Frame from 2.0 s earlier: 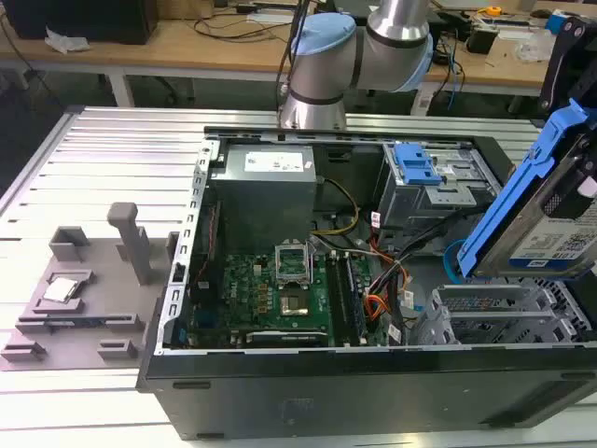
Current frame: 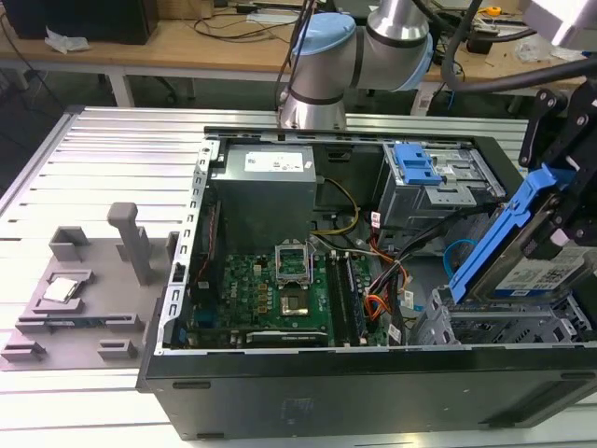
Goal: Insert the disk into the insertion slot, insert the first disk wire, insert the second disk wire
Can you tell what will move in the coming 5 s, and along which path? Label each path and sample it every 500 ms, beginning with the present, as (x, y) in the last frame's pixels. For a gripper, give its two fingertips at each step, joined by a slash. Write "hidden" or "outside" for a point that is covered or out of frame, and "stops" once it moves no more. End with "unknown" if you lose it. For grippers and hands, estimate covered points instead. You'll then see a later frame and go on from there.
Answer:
hard disk in blue caddy: (547, 239) (542, 242) (536, 247) (529, 254) (522, 262) (515, 270) (494, 300) (474, 329) stops
gripper: (518, 224)/(533, 249) (513, 228)/(527, 253) (508, 230)/(522, 255) (503, 237)/(516, 262) (496, 246)/(509, 271) (489, 256)/(501, 280) (487, 259)/(498, 283) (486, 256)/(500, 286) (488, 263)/(496, 281) (492, 271)/(492, 272) (503, 272)/(503, 272)

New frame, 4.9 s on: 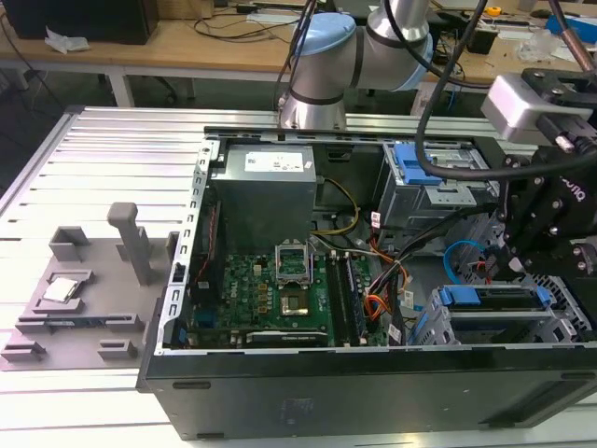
gripper: (495, 272)/(496, 272) (527, 263)/(527, 263) (524, 260)/(524, 260) (521, 255)/(527, 266) (518, 252)/(528, 269) (511, 251)/(520, 268) (503, 256)/(512, 272) (502, 258)/(510, 275) (505, 264)/(507, 269) (510, 272)/(513, 278) (513, 275)/(515, 281)

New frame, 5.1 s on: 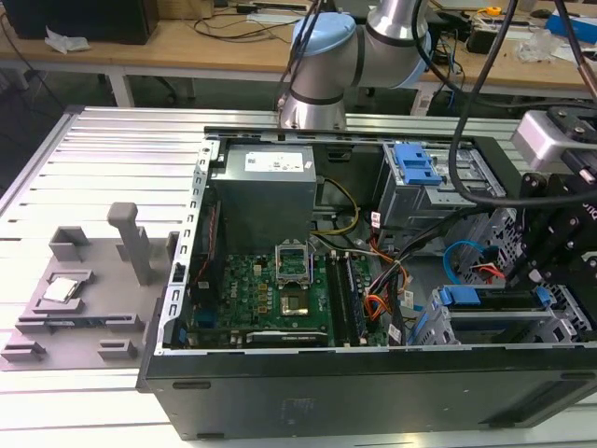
gripper: (513, 276)/(516, 281) (512, 279)/(515, 284) (513, 280)/(516, 286) (512, 282)/(515, 288) (511, 282)/(515, 289) (522, 266)/(529, 278) (533, 257)/(537, 263) (543, 251)/(544, 251) (544, 250)/(544, 251) (540, 245)/(547, 256) (529, 238)/(539, 255)

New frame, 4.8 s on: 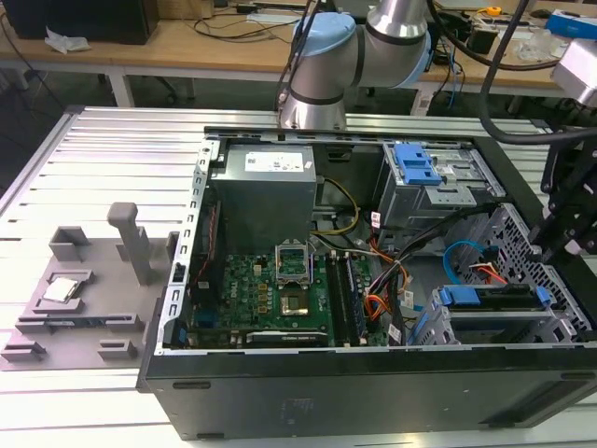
blue SATA data cable: (465, 256) (465, 256) (465, 256) (465, 256) (467, 257) (468, 259) (469, 261) (470, 262) (472, 264) stops
gripper: (538, 241)/(549, 258) (505, 235)/(514, 251) (485, 238)/(493, 254) (481, 243)/(491, 259) (480, 246)/(491, 262) (484, 251)/(487, 256) (484, 252)/(487, 257) (489, 268)/(493, 273) (486, 274)/(489, 279) (493, 277)/(496, 282) (493, 279)/(496, 284)

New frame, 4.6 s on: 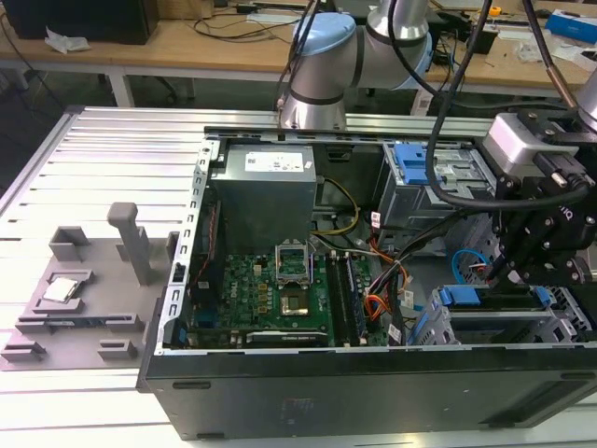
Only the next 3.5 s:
gripper: (493, 278)/(496, 283) (494, 279)/(496, 284) (493, 280)/(496, 285) (493, 283)/(496, 288) (492, 285)/(495, 290) (492, 280)/(498, 292) (508, 262)/(514, 272) (520, 255)/(521, 256)

